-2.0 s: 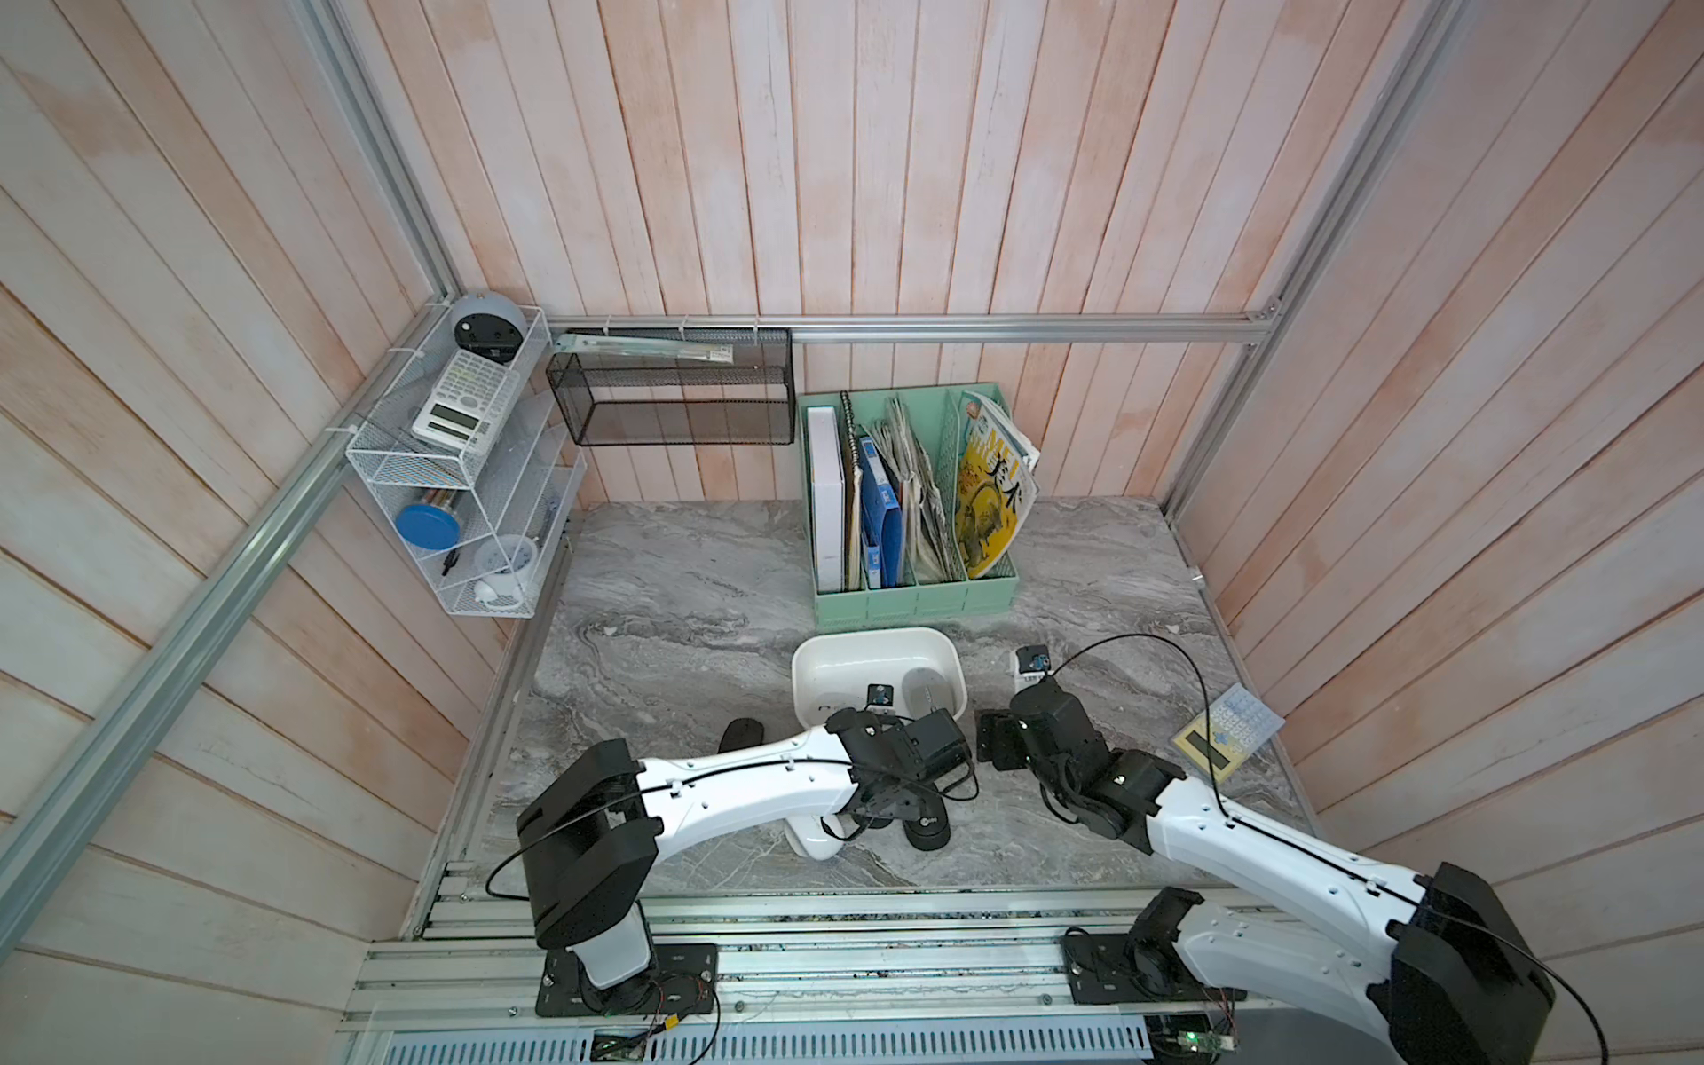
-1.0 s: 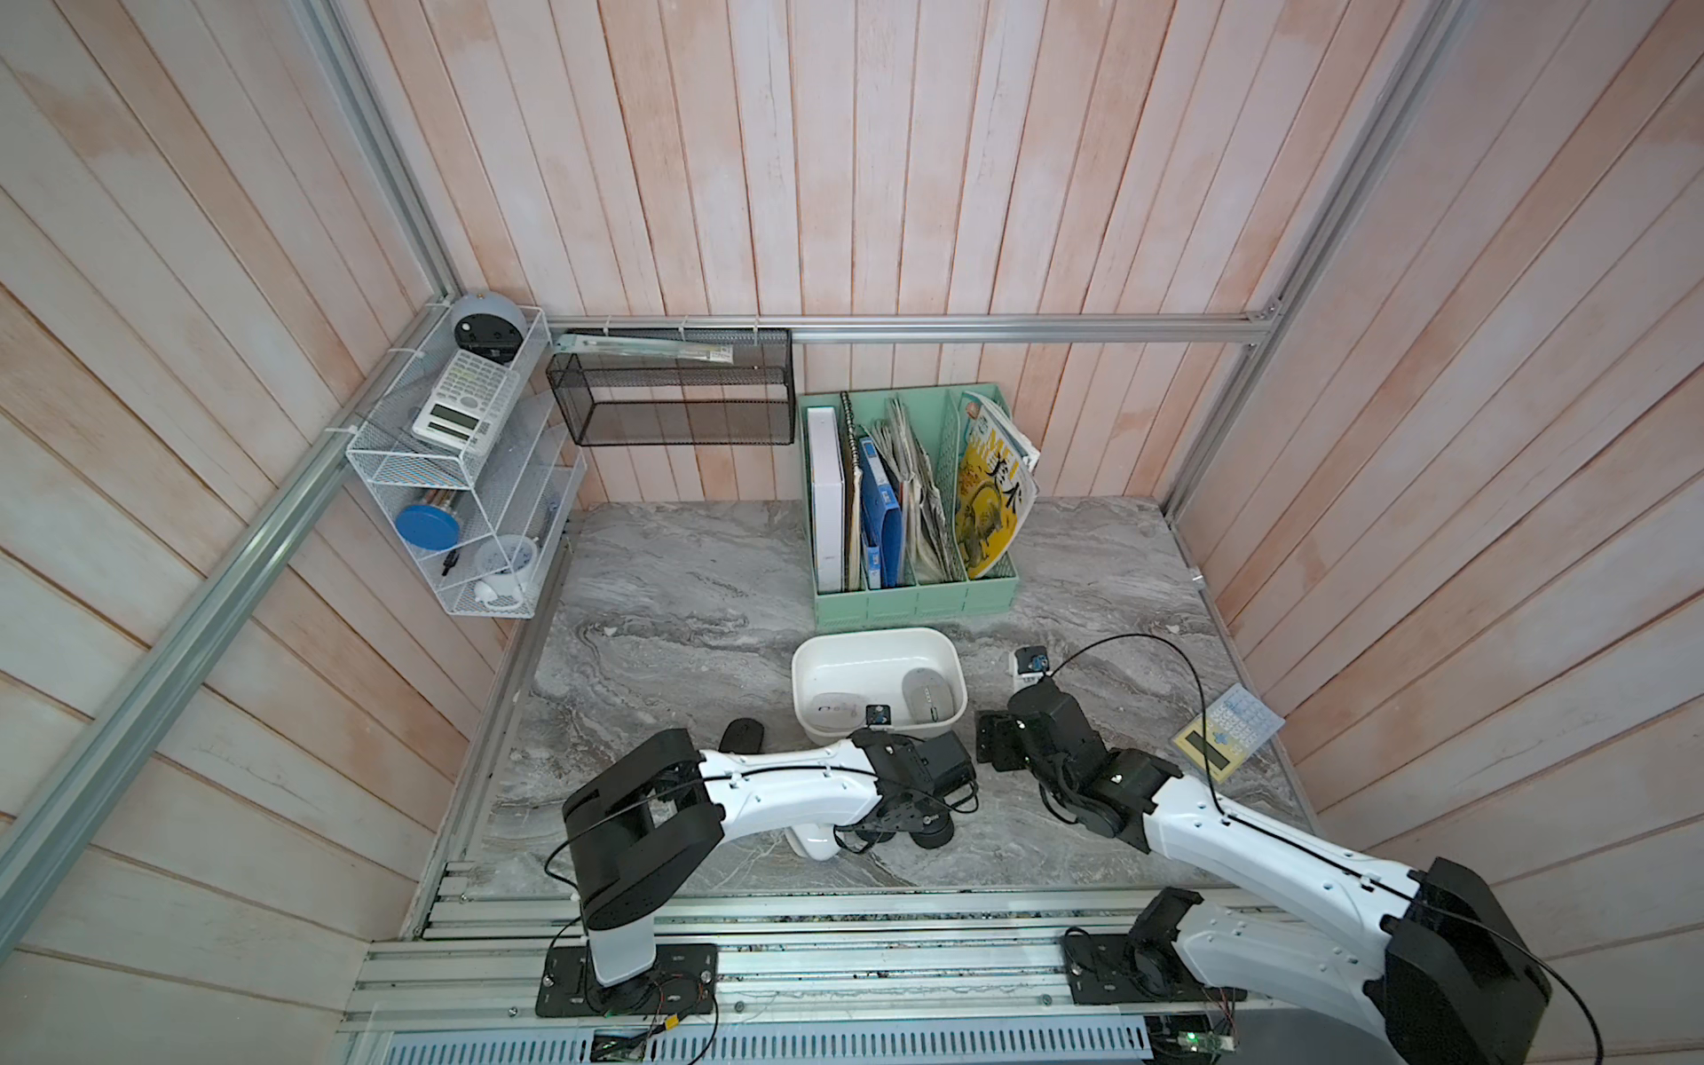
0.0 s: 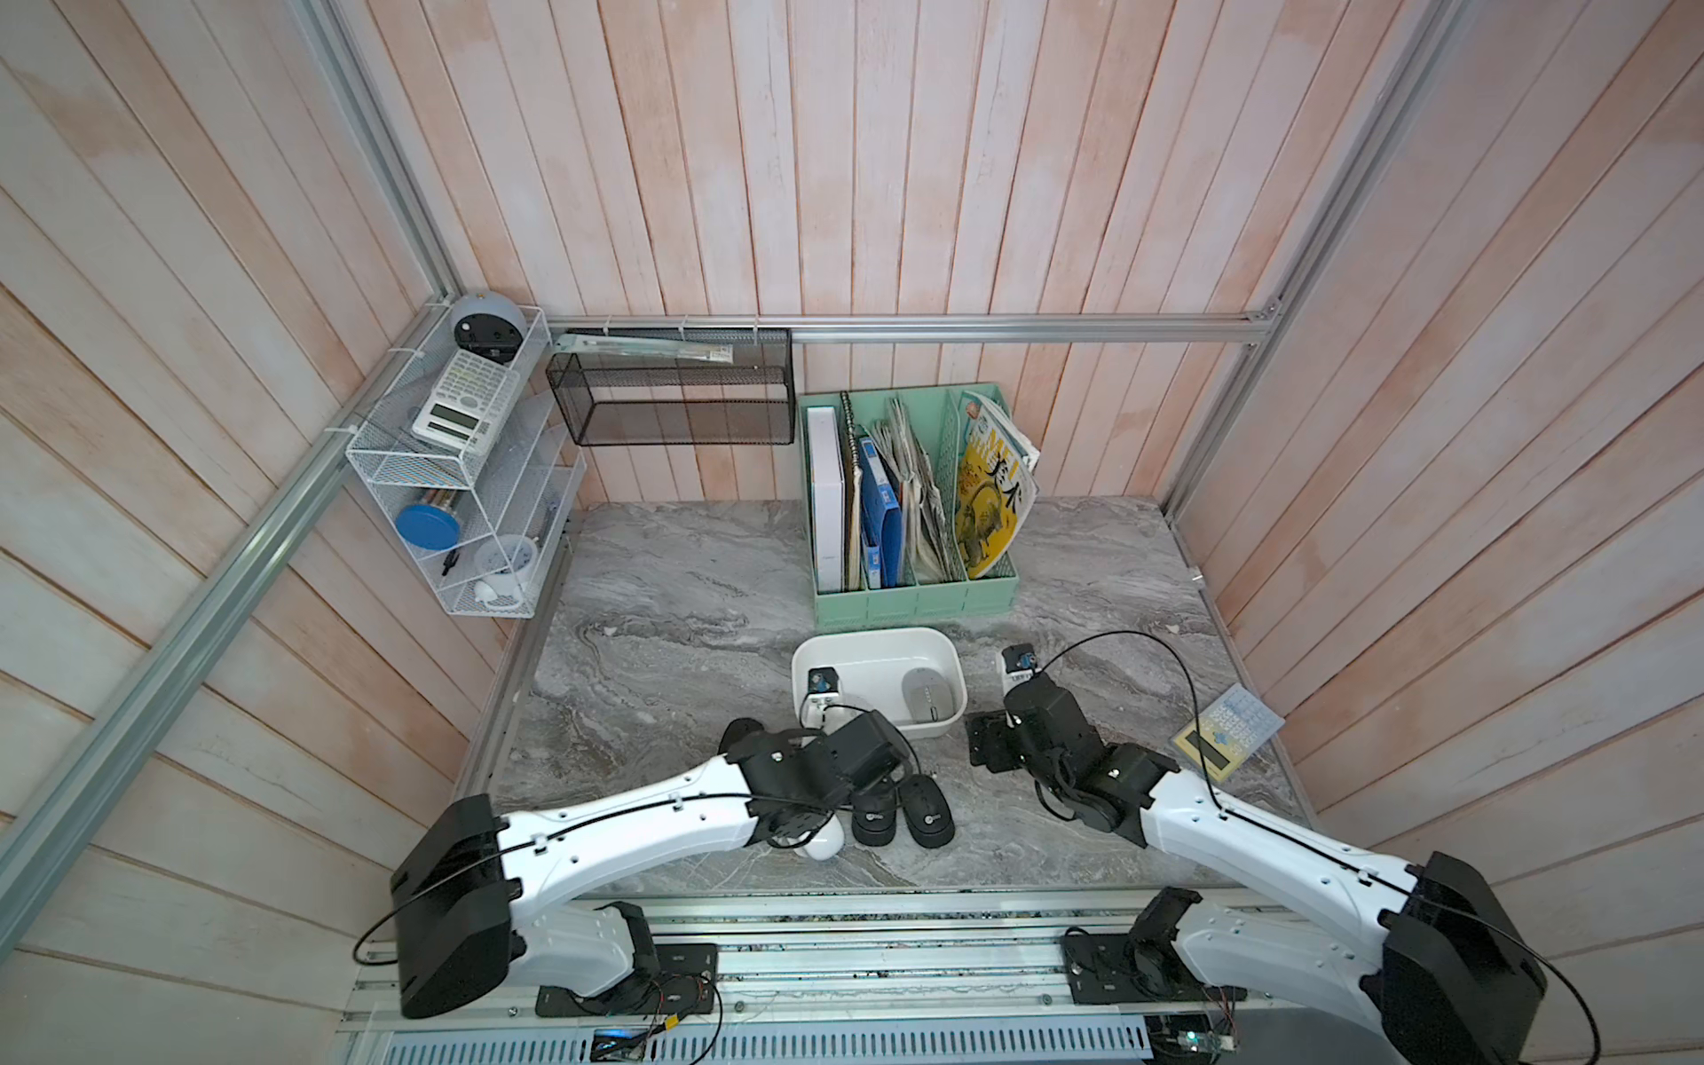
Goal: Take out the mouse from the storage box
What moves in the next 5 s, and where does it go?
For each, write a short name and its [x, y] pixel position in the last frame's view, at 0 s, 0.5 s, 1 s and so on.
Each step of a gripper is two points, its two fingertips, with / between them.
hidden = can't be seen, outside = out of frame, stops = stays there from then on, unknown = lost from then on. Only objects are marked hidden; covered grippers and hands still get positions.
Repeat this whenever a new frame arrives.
robot's left gripper: [815, 761]/[878, 758] [668, 746]/[739, 729] stops
robot's right gripper: [966, 718]/[1021, 709] [888, 692]/[939, 672] [859, 714]/[902, 683] [847, 724]/[888, 693] [845, 692]/[887, 663] [834, 711]/[862, 667] [831, 711]/[850, 664] [832, 705]/[848, 663] [829, 712]/[847, 669] [830, 715]/[845, 680] [843, 679]/[865, 644]

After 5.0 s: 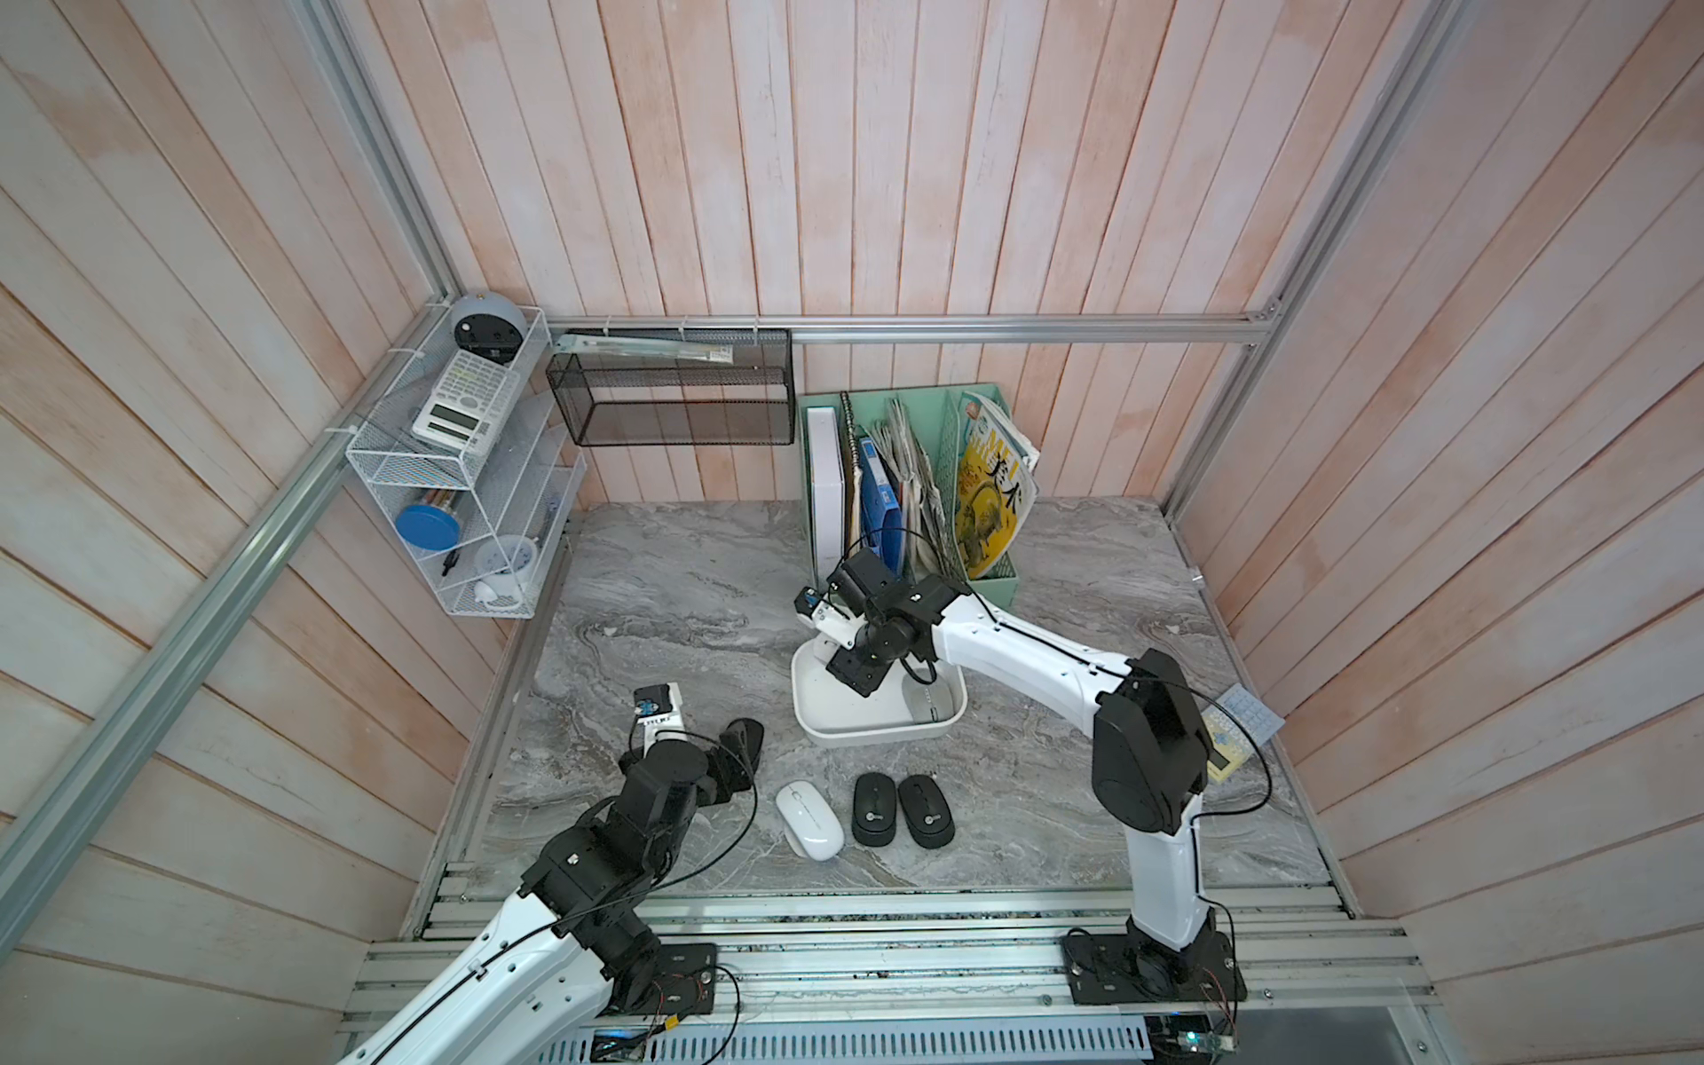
white computer mouse: [857, 687] [911, 695] [962, 735] [986, 773] stops
robot's left gripper: [672, 740]/[742, 728] [672, 741]/[742, 728] [673, 741]/[743, 729] [674, 742]/[744, 730] [674, 742]/[745, 731] [674, 742]/[745, 731] [677, 742]/[747, 731] [711, 722]/[779, 706] [851, 676]/[917, 668] [888, 692]/[947, 689] [899, 702]/[956, 699]
robot's right gripper: [839, 679]/[861, 644] [894, 688]/[930, 662] [950, 723]/[992, 705] [976, 778]/[1019, 769] [964, 793]/[1007, 786] [962, 795]/[1007, 788] [960, 790]/[1011, 781] [999, 749]/[1056, 744] [1023, 748]/[1081, 747] stops

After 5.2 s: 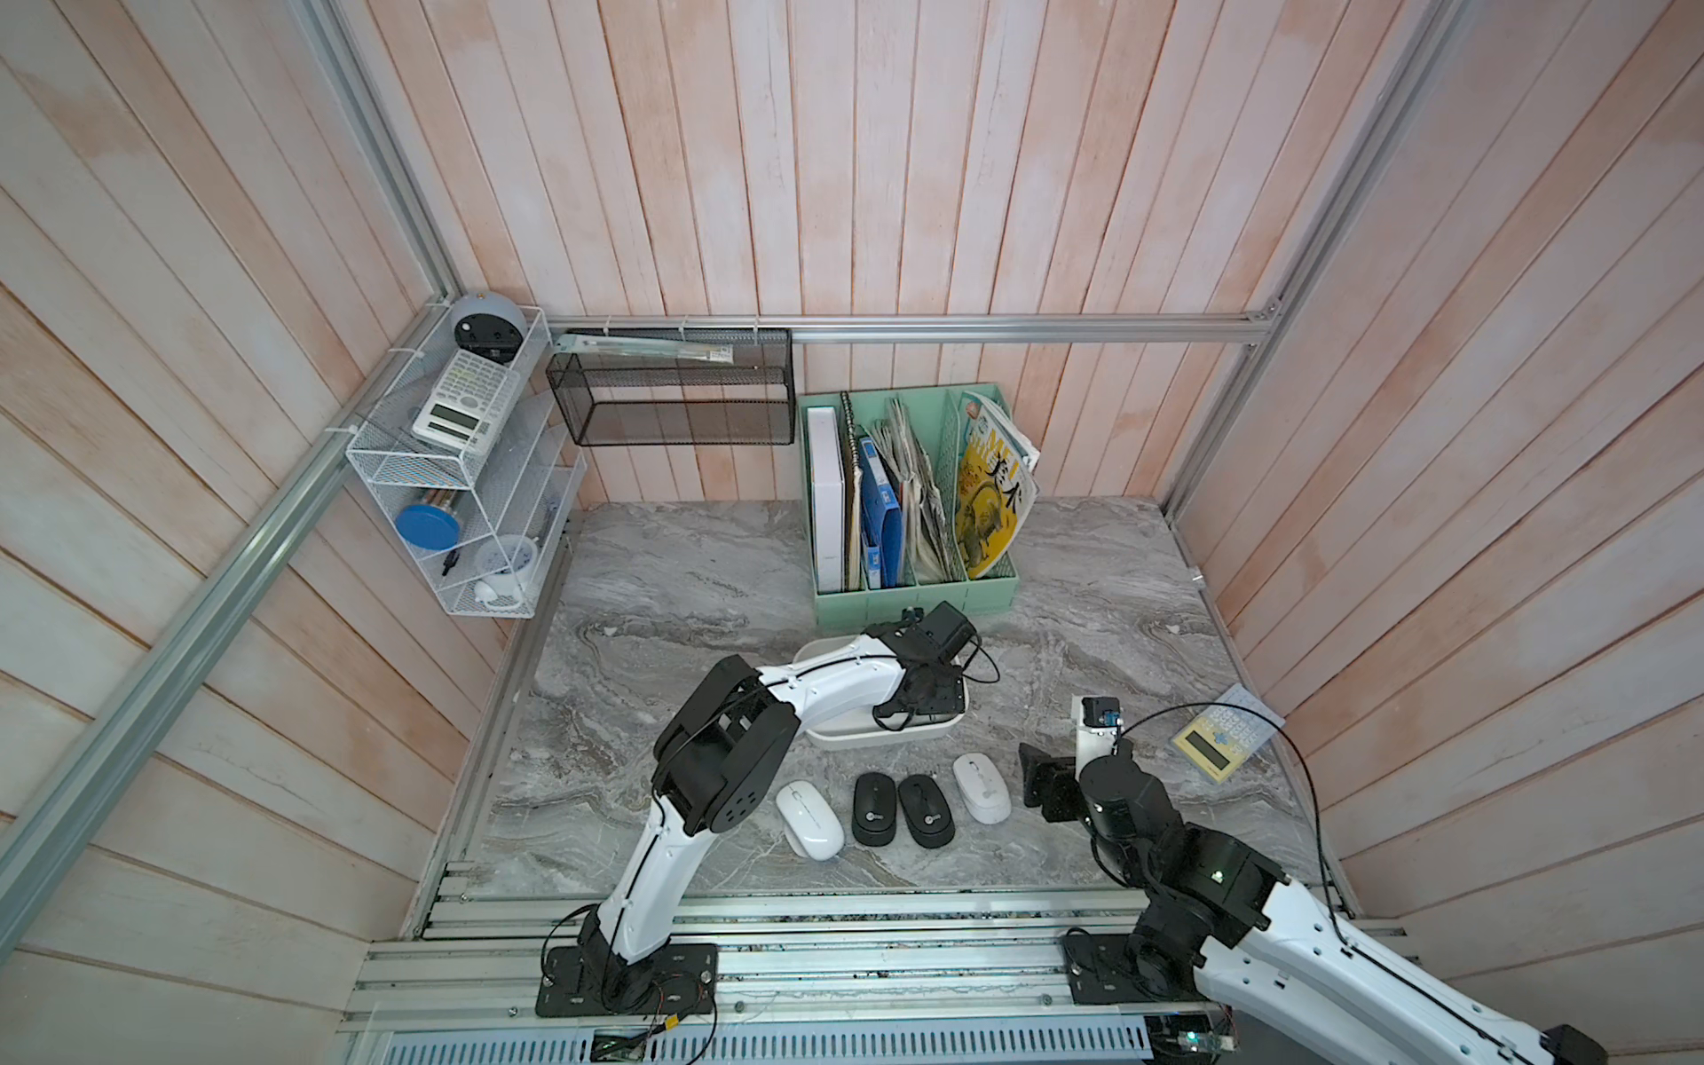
grey computer mouse: [926, 695] [926, 695] [926, 690] hidden hidden [1025, 708] stops
robot's left gripper: [901, 702]/[954, 700] [903, 702]/[946, 699] [896, 696]/[939, 694] [934, 660]/[982, 659] [996, 675]/[1044, 678] [1005, 700]/[1051, 704] [1003, 715]/[1048, 718] [998, 713]/[1053, 717] [988, 667]/[1053, 673] [789, 693]/[863, 695] [688, 706]/[765, 705]
robot's right gripper: [1022, 747]/[1079, 744] [1025, 746]/[1081, 744] [1028, 745]/[1085, 743] [1053, 742]/[1109, 745] [1069, 744]/[1125, 750] [1070, 745]/[1127, 751] [1072, 744]/[1129, 751] [1072, 744]/[1130, 751] [1072, 744]/[1130, 751] [1061, 743]/[1125, 749] [1029, 724]/[1099, 724]

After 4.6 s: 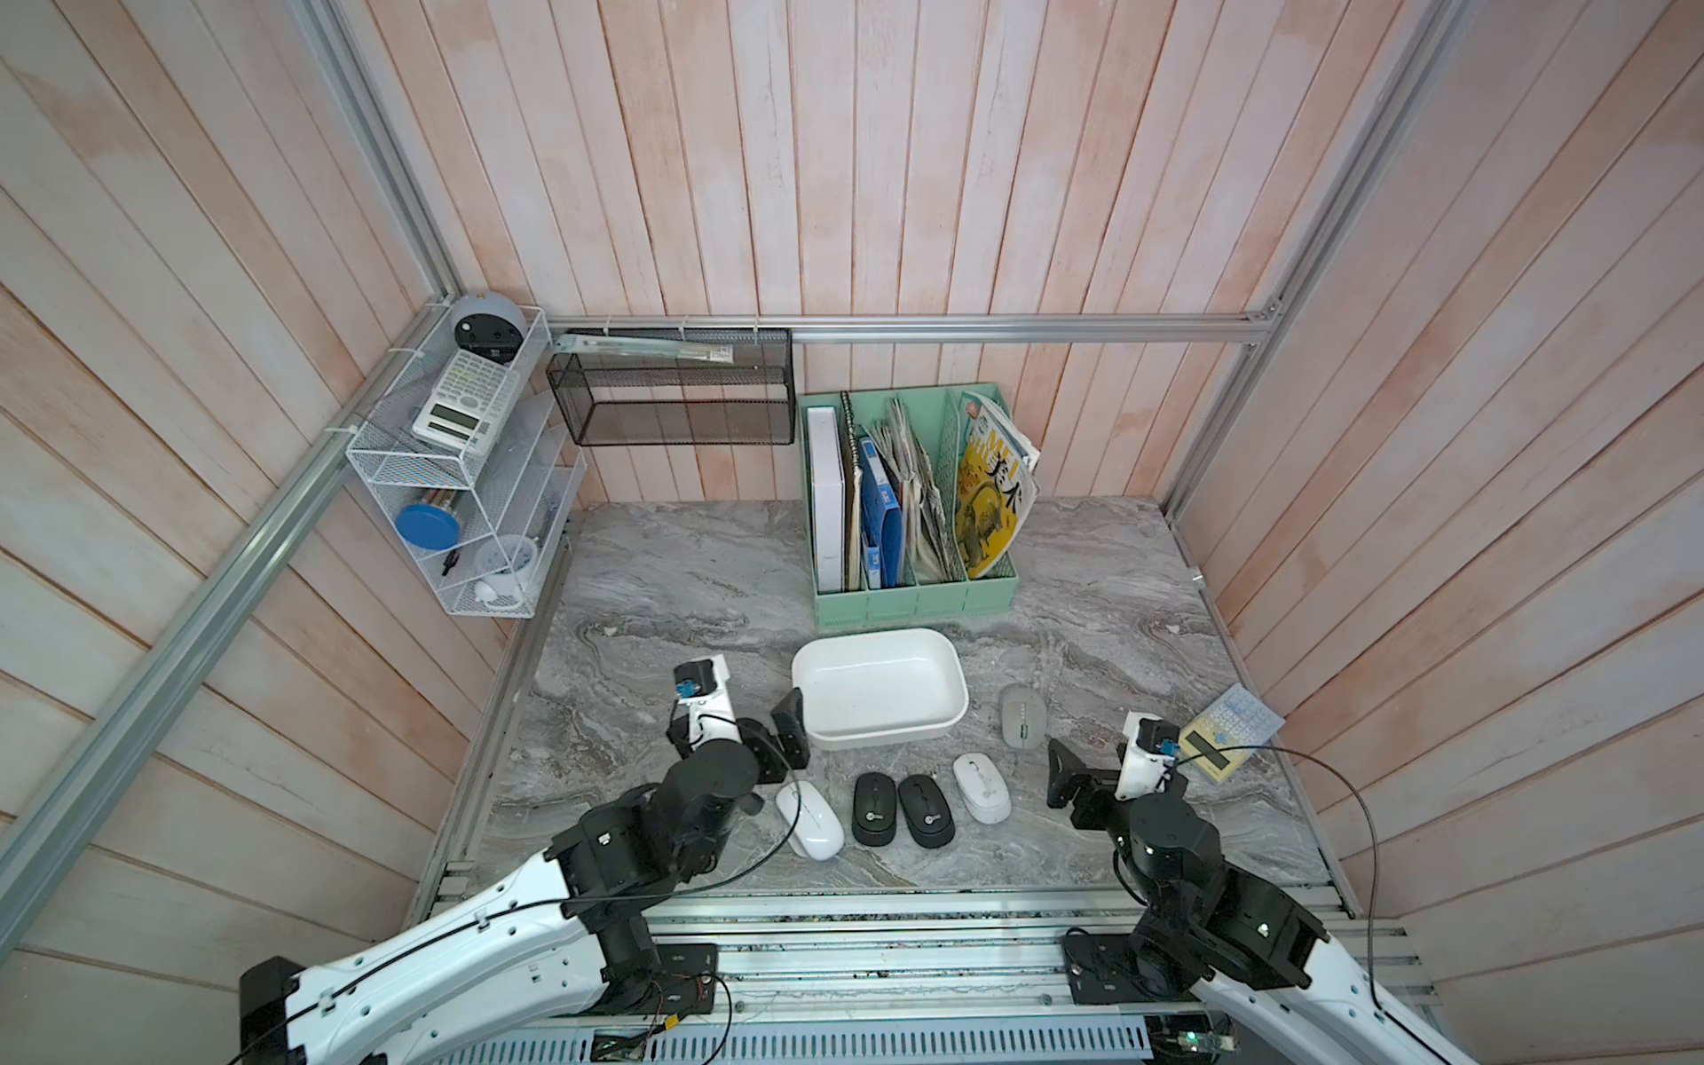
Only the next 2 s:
robot's left gripper: [727, 701]/[801, 694] [670, 689]/[746, 686] [598, 670]/[666, 649] [601, 665]/[667, 649] [603, 654]/[668, 638]
robot's right gripper: [1053, 742]/[1120, 747] [1027, 710]/[1099, 708] [1065, 646]/[1137, 652] [1084, 659]/[1153, 667] [1079, 645]/[1145, 653]

